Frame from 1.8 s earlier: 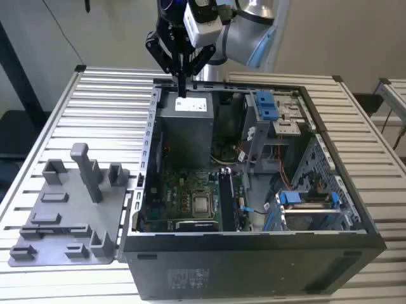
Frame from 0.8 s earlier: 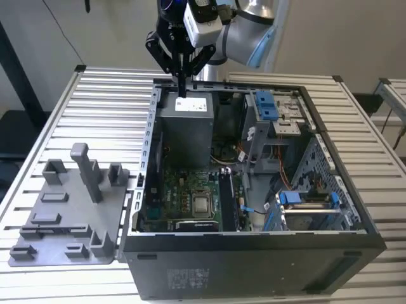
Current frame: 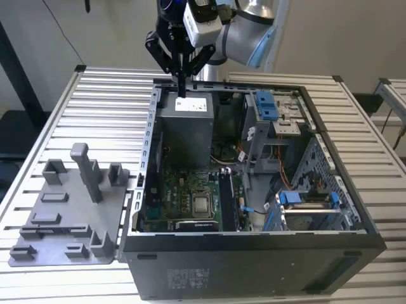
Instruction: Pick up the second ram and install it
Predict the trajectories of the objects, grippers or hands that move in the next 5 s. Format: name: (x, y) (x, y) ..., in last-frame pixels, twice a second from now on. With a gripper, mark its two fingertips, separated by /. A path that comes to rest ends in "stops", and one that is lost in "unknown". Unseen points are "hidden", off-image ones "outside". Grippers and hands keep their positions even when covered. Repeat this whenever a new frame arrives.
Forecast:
black robot gripper: (180, 97)/(184, 97) (178, 97)/(182, 97) (175, 97)/(179, 97) (171, 97)/(175, 97) (168, 97)/(172, 97) (165, 97)/(169, 97) (162, 96)/(167, 96) (159, 96)/(163, 96) (154, 96)/(159, 96) (150, 96)/(155, 96) (146, 96)/(150, 96)

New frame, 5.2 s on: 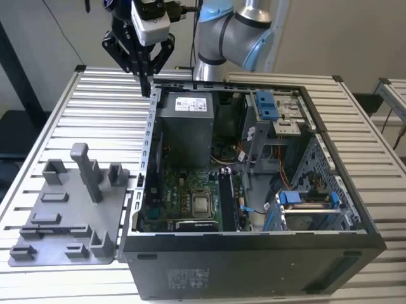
black robot gripper: (144, 96)/(148, 96) (139, 96)/(144, 96) (134, 96)/(139, 96) (130, 96)/(134, 96) (125, 96)/(130, 96) (122, 96)/(126, 96) (118, 96)/(122, 96) (113, 96)/(118, 96) (109, 96)/(113, 96) (104, 96)/(109, 96) (100, 96)/(104, 96)

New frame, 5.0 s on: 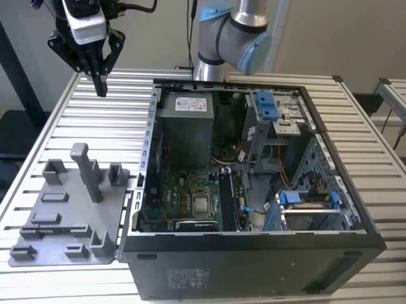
black robot gripper: (100, 96)/(104, 96) (94, 96)/(98, 96) (88, 96)/(92, 96) (81, 96)/(86, 96) (75, 96)/(80, 96) (69, 96)/(74, 96) (64, 96)/(69, 96) (59, 96)/(64, 96) (54, 96)/(58, 96) (49, 96)/(53, 96) (44, 96)/(48, 96)

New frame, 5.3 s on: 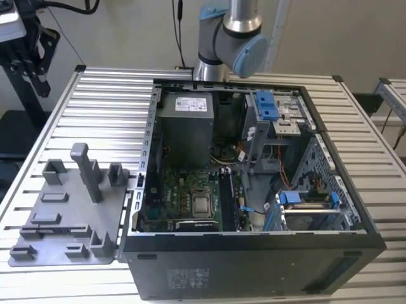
black robot gripper: (41, 96)/(46, 96) (40, 96)/(44, 96) (39, 97)/(43, 97) (37, 100)/(41, 100) (34, 104)/(38, 104) (30, 108)/(35, 108) (27, 113)/(31, 113) (22, 119)/(27, 119) (18, 126)/(23, 126) (14, 133)/(18, 133) (9, 141)/(14, 141)

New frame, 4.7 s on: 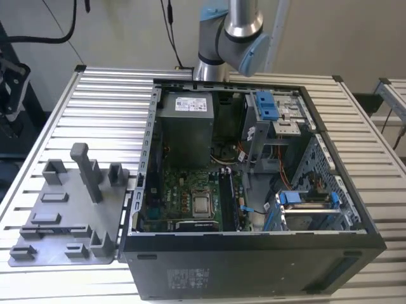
black robot gripper: (12, 136)/(16, 136) (7, 144)/(12, 144) (3, 150)/(8, 150) stops

